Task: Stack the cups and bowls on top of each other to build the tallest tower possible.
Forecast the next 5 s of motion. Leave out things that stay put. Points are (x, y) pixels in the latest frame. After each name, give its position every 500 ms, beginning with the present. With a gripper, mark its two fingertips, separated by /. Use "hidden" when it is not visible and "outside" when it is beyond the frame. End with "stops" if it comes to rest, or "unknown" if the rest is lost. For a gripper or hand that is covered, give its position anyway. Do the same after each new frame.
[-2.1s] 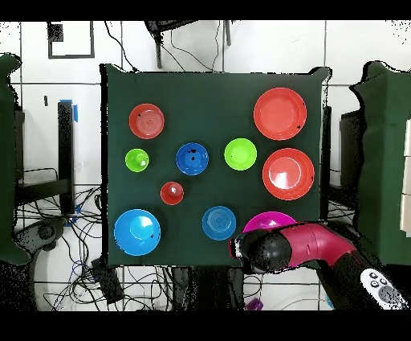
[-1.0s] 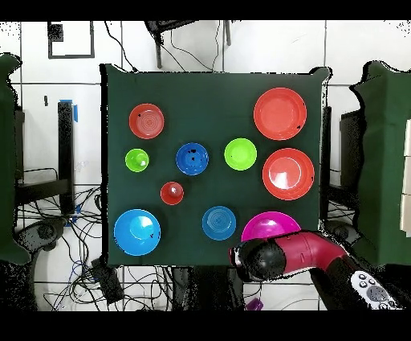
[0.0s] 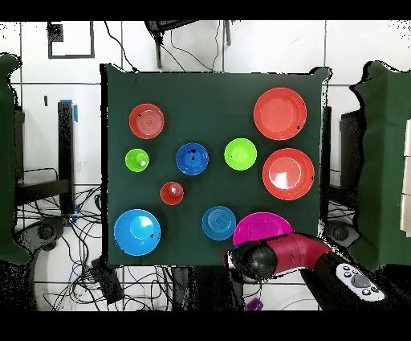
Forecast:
large magenta bowl: (263, 240) (263, 240) (263, 247) (264, 251) (264, 251) (263, 250) (265, 249) (265, 238) (256, 226) (249, 220) (249, 220)
gripper: (230, 257)/(241, 255) (231, 257)/(242, 255) (236, 256)/(236, 256) (237, 256)/(237, 256) (237, 256)/(237, 256) (236, 255)/(236, 255) (237, 253)/(237, 253) (242, 238)/(242, 238) (237, 228)/(237, 228) stops

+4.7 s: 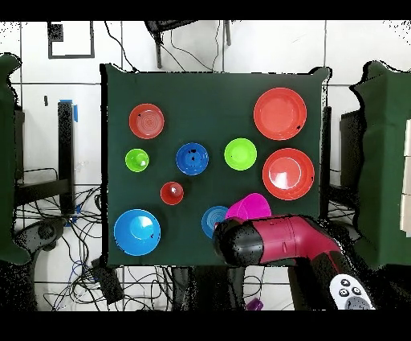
translucent blue cup: (218, 223) (217, 223) (219, 223) (222, 223) (225, 225) (225, 226) (225, 225) (218, 227) (217, 229) stops
gripper: (237, 226)/(237, 226) (236, 227)/(236, 227) (229, 224)/(229, 224) (221, 225)/(223, 225) (215, 228)/(227, 227) (214, 228)/(227, 227) (216, 232)/(229, 231) (210, 243)/(221, 241) (208, 247)/(220, 245) stops

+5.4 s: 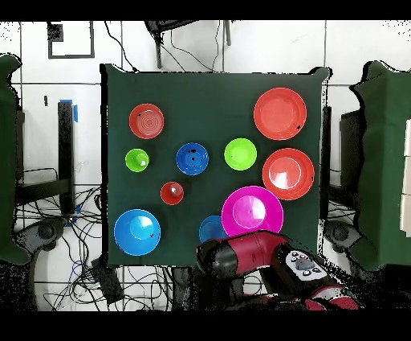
translucent blue cup: (215, 232) (206, 229) (205, 232) (205, 232) (205, 232) (205, 232) (205, 232) (207, 231) (211, 229) (215, 226) (214, 225)
gripper: (208, 249)/(219, 247) (199, 239)/(210, 237) (195, 226)/(207, 225) (186, 222)/(199, 222) (175, 225)/(188, 224) (165, 230)/(177, 228) (171, 237)/(183, 236) (176, 241)/(187, 240) (179, 237)/(190, 237) (184, 235)/(196, 234) (191, 228)/(203, 228)

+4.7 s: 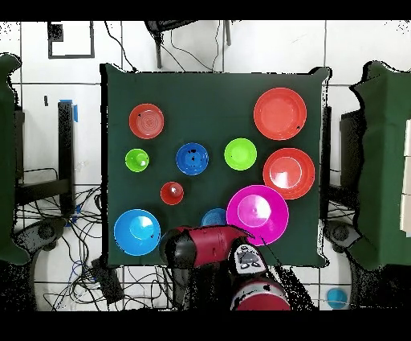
large magenta bowl: (258, 216) (258, 216) (258, 216) (258, 216) (258, 216) (258, 216) (258, 216) (256, 219) (255, 227) (252, 232) (252, 233)
gripper: (185, 233)/(197, 233) (194, 223)/(207, 224) (197, 221)/(210, 221) (218, 228)/(231, 229) (241, 236)/(254, 238) (242, 239)/(254, 239) (236, 238)/(248, 238) (228, 242)/(240, 242) (221, 247)/(233, 245) stops

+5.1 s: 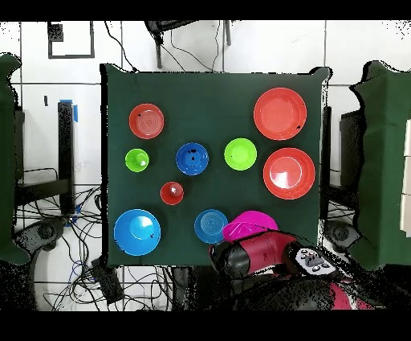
large magenta bowl: (252, 233) (252, 232) (259, 218) (260, 218) (260, 217) (252, 231) (244, 236) stops
translucent blue cup: (211, 226) (211, 226) (211, 226) (211, 226) (211, 226) (210, 231) (205, 249) (190, 256) (185, 259) (189, 259) (189, 259)
gripper: (220, 249)/(231, 247) (222, 248)/(233, 246) (230, 238)/(241, 237) (234, 235)/(246, 234) (232, 235)/(244, 234) (224, 238)/(235, 236) (220, 241)/(231, 238) (228, 240)/(228, 240) stops

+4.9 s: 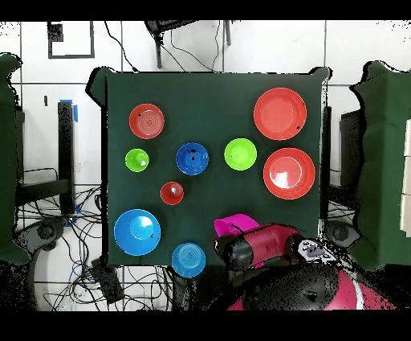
large magenta bowl: (242, 239) (247, 235) (259, 233) (259, 233) (259, 233) (259, 233) (259, 233) (259, 233) (259, 233) (257, 232) (254, 232)
gripper: (228, 241)/(228, 241) (229, 236)/(229, 236) (235, 230)/(235, 230) (238, 228)/(238, 228) (234, 227)/(238, 226) (231, 227)/(243, 226) (231, 227)/(243, 226) (227, 229)/(239, 228) (224, 230)/(236, 229) (221, 231)/(233, 230) (223, 233)/(226, 233)

